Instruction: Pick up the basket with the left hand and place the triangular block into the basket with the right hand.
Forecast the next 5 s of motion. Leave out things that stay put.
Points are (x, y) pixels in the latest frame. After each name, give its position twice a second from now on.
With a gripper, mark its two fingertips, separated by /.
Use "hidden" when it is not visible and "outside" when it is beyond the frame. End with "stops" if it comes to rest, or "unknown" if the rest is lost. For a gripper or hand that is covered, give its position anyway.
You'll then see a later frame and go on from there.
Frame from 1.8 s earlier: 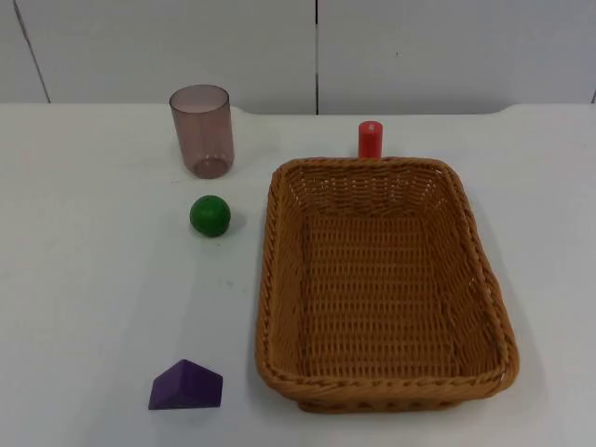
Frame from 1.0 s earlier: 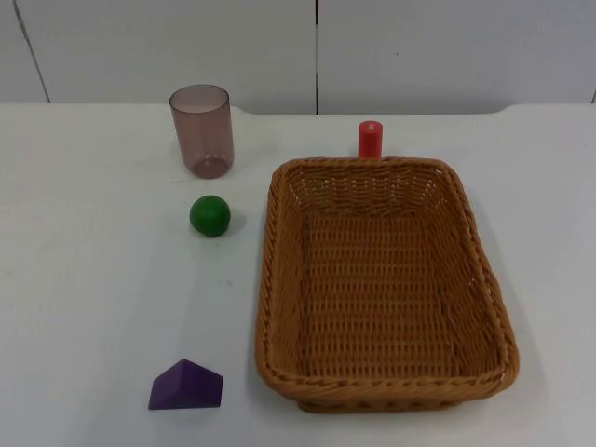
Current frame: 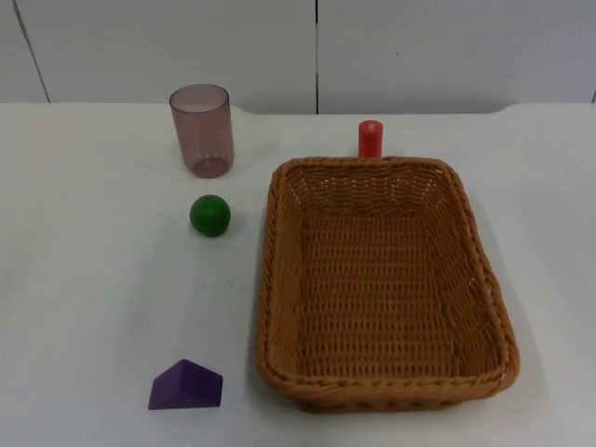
brown wicker basket: (383, 282) (383, 282) (383, 282) (383, 282) (383, 282) (385, 282) (369, 255) (224, 130) (97, 89) (26, 77) (22, 71)
robot's left gripper: outside (53, 209)/(151, 188) (208, 226)/(291, 196) (232, 305)/(313, 278) (269, 293)/(350, 266) (280, 308)/(315, 300) (285, 275)/(296, 273) (162, 147)/(175, 144) outside outside outside
robot's right gripper: outside outside outside outside outside outside outside outside outside outside (338, 291)/(362, 219)

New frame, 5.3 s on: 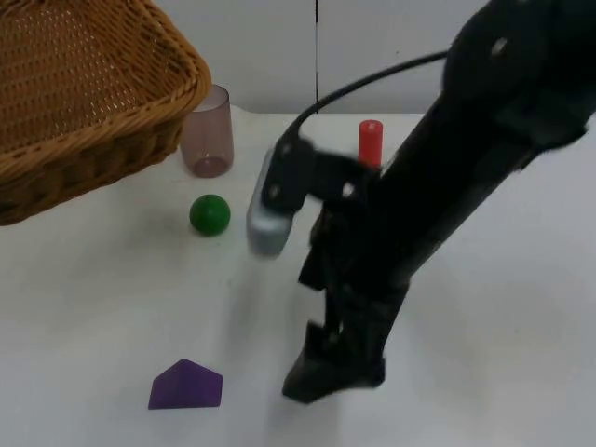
brown wicker basket: (22, 71) (15, 56) (15, 57) (14, 62) (14, 62) (14, 63) (84, 93) (154, 123) (205, 142) (244, 153) (267, 161)
purple triangular block: (185, 386) (185, 386) (185, 386) (184, 386) (176, 384) (188, 332) hidden hidden hidden hidden (288, 124)
robot's left gripper: outside outside outside outside outside outside outside (4, 147)/(15, 139) (154, 185)/(167, 178) (160, 187)/(172, 180) (160, 189)/(172, 182)
robot's right gripper: (299, 382)/(309, 298) (222, 383)/(236, 302) (176, 442)/(189, 356) outside/(195, 367) (186, 417)/(193, 387) (199, 355)/(209, 325) (380, 291)/(395, 268) outside outside (276, 110)/(303, 95) (268, 124)/(315, 97)

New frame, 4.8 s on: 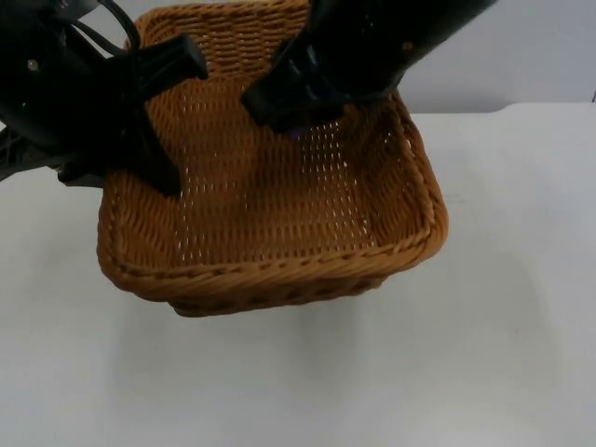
brown wicker basket: (267, 159) (267, 163) (267, 164) (267, 165) (277, 184) (334, 226) (381, 259) (382, 267) (382, 274) (383, 280) (382, 284)
purple triangular block: (287, 110) (289, 144) (290, 144) (290, 144) (299, 165) (345, 206) (387, 244) (389, 253) (391, 263) (392, 271) (391, 274)
robot's left gripper: (160, 188)/(172, 181) (160, 190)/(172, 183) (160, 191)/(172, 184) (160, 191)/(172, 185) (161, 213)/(173, 208) (232, 253)/(243, 248) (286, 276)/(297, 271) (291, 291)/(302, 287) (290, 290)/(300, 287) (291, 300)/(301, 297) (290, 299)/(302, 295)
robot's right gripper: (279, 118)/(306, 103) (253, 128)/(328, 85) outside outside outside outside outside outside outside outside outside

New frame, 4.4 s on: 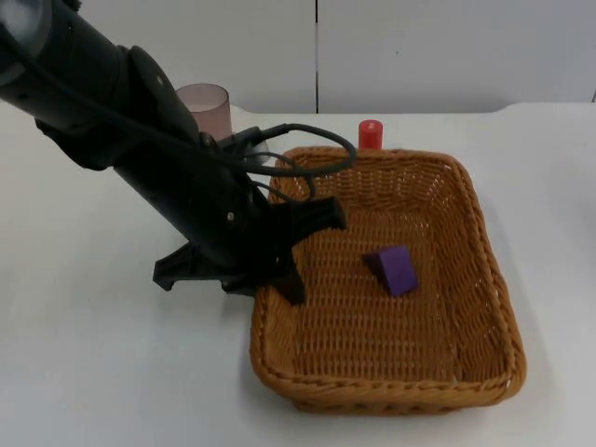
brown wicker basket: (383, 279) (382, 283) (381, 287) stops
robot's left gripper: (291, 300)/(301, 296) (290, 299)/(301, 295) (258, 305)/(339, 278) (191, 205)/(281, 199) outside outside outside outside outside outside outside

